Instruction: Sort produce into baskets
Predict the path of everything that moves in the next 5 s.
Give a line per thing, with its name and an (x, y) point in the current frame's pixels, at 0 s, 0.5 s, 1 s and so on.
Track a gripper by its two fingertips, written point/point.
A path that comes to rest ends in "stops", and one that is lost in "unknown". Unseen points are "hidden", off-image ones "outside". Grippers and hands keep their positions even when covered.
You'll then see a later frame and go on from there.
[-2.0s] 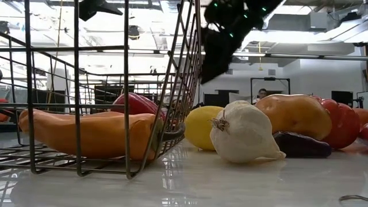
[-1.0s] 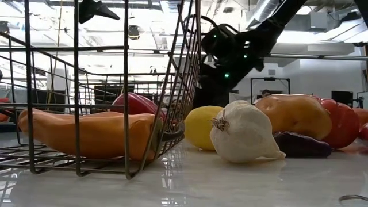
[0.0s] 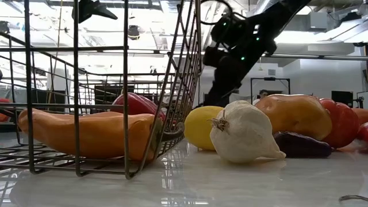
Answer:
yellow corn cob: hidden hidden hidden hidden hidden hidden hidden (173, 57) (173, 116) (176, 123) (176, 123)
robot's left gripper: (118, 18)/(124, 2) (118, 19)/(124, 3) (118, 19)/(124, 3) (118, 19)/(124, 2) (118, 19)/(124, 2) (118, 19)/(124, 2) (120, 15)/outside (121, 14)/outside (120, 14)/outside (116, 30)/(123, 15) (121, 37)/(127, 24)
robot's right gripper: (205, 104)/(205, 107) (219, 124)/(215, 126) (218, 122)/(217, 124) (230, 104)/(229, 108) (242, 121)/(241, 120) (244, 131)/(243, 129) (191, 62)/(195, 67) (164, 44)/(170, 51) (169, 50)/(176, 59) (223, 48)/(217, 60) (245, 53)/(234, 69)

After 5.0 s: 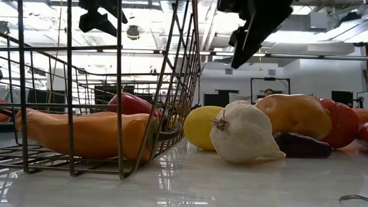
small yellow-orange fruit: hidden hidden hidden hidden (204, 80) (176, 70) (172, 121) stops
large ribbed red tomato: (332, 123) (332, 124) (332, 124) (331, 124) (327, 122) hidden hidden hidden hidden hidden (280, 108)
brown potato: (293, 118) (297, 118) (301, 118) (304, 118) stops
robot's left gripper: (121, 37)/(127, 24) (120, 37)/(128, 25) (121, 34)/(129, 21) (120, 31)/(128, 16) (127, 20)/(135, 4) (128, 20)/(135, 4) (128, 19)/(134, 1) (125, 22)/(132, 5) stops
robot's right gripper: (245, 53)/(234, 69) (236, 88)/(219, 99) (236, 133)/(220, 133) (249, 127)/(238, 127) (204, 82)/(209, 82) (170, 63)/(176, 68) (194, 56)/(197, 62) (246, 58)/(238, 70) (319, 67)/(286, 87) (323, 111)/(283, 115) (310, 108)/(277, 112)

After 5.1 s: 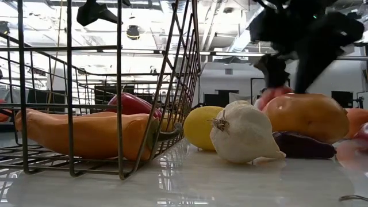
large ribbed red tomato: (280, 108) (230, 55) (192, 0) (178, 45) (163, 90) (148, 115) stops
brown potato: (306, 118) (306, 118) (306, 118) (306, 118) (306, 118) (306, 118) (305, 118) (284, 109) (224, 73) (201, 37) (178, 1)
dark red vegetable: (133, 110) (133, 110) (133, 110) (120, 110) (107, 110) (97, 110) stops
robot's left gripper: (123, 23)/(130, 7) (123, 23)/(130, 7) (123, 23)/(130, 6) (124, 22)/(131, 6) (123, 23)/(130, 6) (123, 24)/(131, 8) outside outside outside (114, 15)/outside (113, 18)/outside
robot's right gripper: (297, 97)/(270, 103) (233, 42)/(225, 53) outside outside/(180, 12) (263, 50)/(239, 72) (296, 53)/(263, 76) (289, 109)/(282, 117) (272, 117)/(269, 120) (213, 77)/(223, 84) (173, 8)/(178, 32) outside/(167, 10)

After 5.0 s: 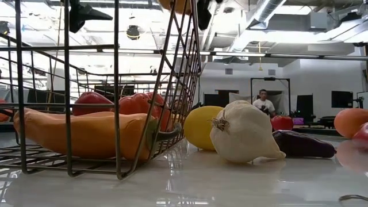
yellow lemon: (209, 128) (209, 128) (209, 128) (209, 128) (210, 124) (214, 105) (218, 86) (212, 66) (175, 43) hidden hidden
robot's left gripper: (113, 18)/outside (114, 18)/outside (114, 17)/outside (112, 7)/outside (108, 7)/outside stops
robot's right gripper: outside/(167, 10) (182, 8)/(184, 45) (241, 42)/(230, 65) (232, 95)/(228, 112) (219, 120)/(218, 125) (221, 128)/(220, 129) (248, 105)/(246, 105) (217, 64)/(222, 67) (170, 41)/(177, 53) (185, 40)/(192, 61) (238, 33)/(229, 54)

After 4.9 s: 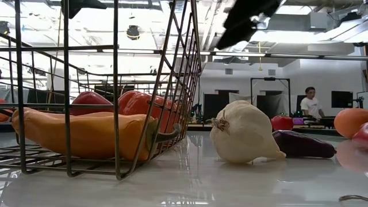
dark purple eggplant: (301, 144) (301, 144) (301, 144) (303, 144) (275, 108) (224, 48) (175, 19) (170, 96) hidden hidden hidden
robot's left gripper: (107, 7)/outside (108, 7)/outside (108, 7)/outside (108, 7)/outside (108, 7)/outside (108, 7)/outside (108, 7)/outside (105, 9)/outside (104, 10)/outside (103, 12)/outside (102, 14)/outside
robot's right gripper: (224, 28)/(218, 49) (291, 98)/(269, 106) (290, 125)/(270, 122) (292, 149)/(276, 142) (282, 127)/(274, 126) (209, 36)/(210, 45) outside/(165, 9) outside/(208, 36) (253, 50)/(235, 79) (258, 63)/(221, 88) (261, 121)/(220, 123)

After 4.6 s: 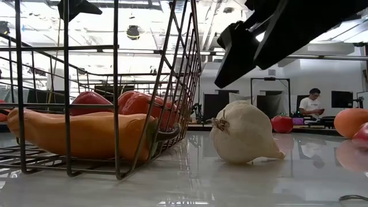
large ribbed red tomato: (147, 113) (147, 113) (147, 113) (147, 113) (147, 113) (144, 112) (143, 112) (143, 112) (143, 112) (143, 112) (130, 111)
white garlic bulb: (243, 132) (249, 131) (255, 131) hidden (174, 0) (173, 69) (172, 97) stops
red chili pepper: (367, 133) (367, 133) (367, 133) (367, 133) (367, 133) (367, 133) (367, 133) (366, 135) (306, 103) (216, 38) (145, 47)
robot's right gripper: (260, 66)/(220, 87) (258, 129)/(219, 127) (256, 133)/(228, 131) (211, 8)/(206, 25) outside (263, 28)/(244, 61) outside/(362, 115) outside/(352, 136) (341, 117)/(316, 115) (214, 33)/(208, 35) outside

